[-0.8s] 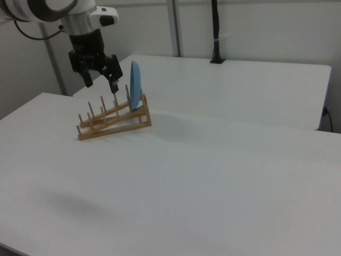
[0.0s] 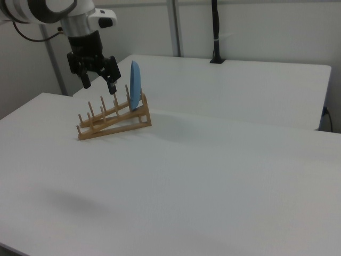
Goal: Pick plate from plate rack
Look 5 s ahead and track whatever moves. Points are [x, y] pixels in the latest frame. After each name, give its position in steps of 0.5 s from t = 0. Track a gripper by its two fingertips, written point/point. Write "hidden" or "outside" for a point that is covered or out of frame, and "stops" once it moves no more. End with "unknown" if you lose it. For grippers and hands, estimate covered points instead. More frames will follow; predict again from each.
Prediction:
blue plate: [135, 86] [135, 86] [135, 86] [135, 86] [135, 86] [135, 86] [135, 85] [136, 83] [136, 81] [137, 73] [138, 63]
gripper: [113, 93]/[90, 88] [115, 93]/[90, 90] [132, 69]/[106, 69] [138, 46]/[115, 47] [138, 59]/[118, 63] [139, 73]/[122, 76] [143, 76]/[128, 77] [142, 78]/[135, 78] [139, 78]/[138, 78] [138, 63]/[137, 63] [143, 49]/[141, 48]

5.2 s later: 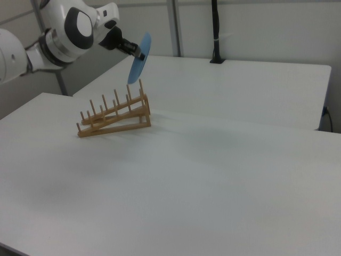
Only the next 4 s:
blue plate: [139, 59] [117, 104] [96, 149] [98, 166] [106, 175] [112, 182] stops
gripper: [143, 59]/[141, 59] [125, 83]/[123, 83] [113, 142]/[111, 141] [124, 164]/[122, 163] [136, 180]/[134, 179] [145, 189]/[137, 186] [146, 148]/[121, 138] [108, 105]/[90, 93] [107, 101]/[87, 94]

